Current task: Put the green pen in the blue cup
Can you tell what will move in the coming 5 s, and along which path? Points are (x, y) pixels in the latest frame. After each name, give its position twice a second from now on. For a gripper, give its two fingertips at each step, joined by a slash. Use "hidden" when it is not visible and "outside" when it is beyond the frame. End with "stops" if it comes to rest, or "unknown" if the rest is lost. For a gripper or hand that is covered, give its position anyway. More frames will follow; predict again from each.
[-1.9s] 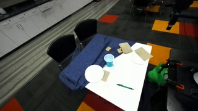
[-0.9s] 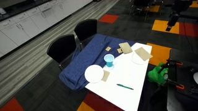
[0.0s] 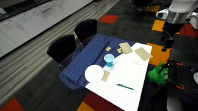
green pen: (125, 87) (125, 87) (125, 87) (125, 87) (125, 87) (125, 87) (125, 87) (125, 87) (123, 87) (122, 82) (123, 78)
gripper: (161, 42)/(163, 50) (155, 52)/(156, 61) (149, 62)/(149, 72) (145, 72)/(145, 83) (139, 78)/(139, 89) (132, 81)/(131, 91) (128, 82)/(126, 92) (124, 84)/(122, 90) (122, 85)/(121, 87) (120, 81)/(120, 83) (121, 77)/(121, 79)

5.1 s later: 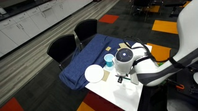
green pen: (123, 78) (122, 71) (119, 62) (119, 55) (117, 52) (115, 52) (110, 49) (106, 46) (106, 44) (108, 44) (110, 45)
gripper: (122, 76)/(121, 78) (121, 70)/(120, 72) (117, 61)/(116, 63) (115, 53)/(114, 55) (115, 51)/(115, 53) (112, 50)/(111, 52) (108, 47)/(106, 49) (106, 43)/(104, 45) (107, 41)/(106, 42) (110, 42)/(108, 42) (111, 43)/(109, 43)

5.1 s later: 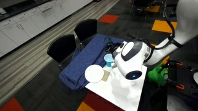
green pen: (110, 45) (111, 48) (112, 51) (111, 53) (110, 56) (109, 58) (109, 59) (108, 60) stops
gripper: (112, 43)/(110, 44) (113, 47)/(111, 47) (113, 49)/(111, 50) (112, 51)/(111, 52) (111, 53)/(109, 53) (110, 55)/(109, 56) (111, 56)/(108, 57) (113, 55)/(105, 58) (112, 53)/(103, 56) (110, 48)/(100, 51) (110, 43)/(100, 46)

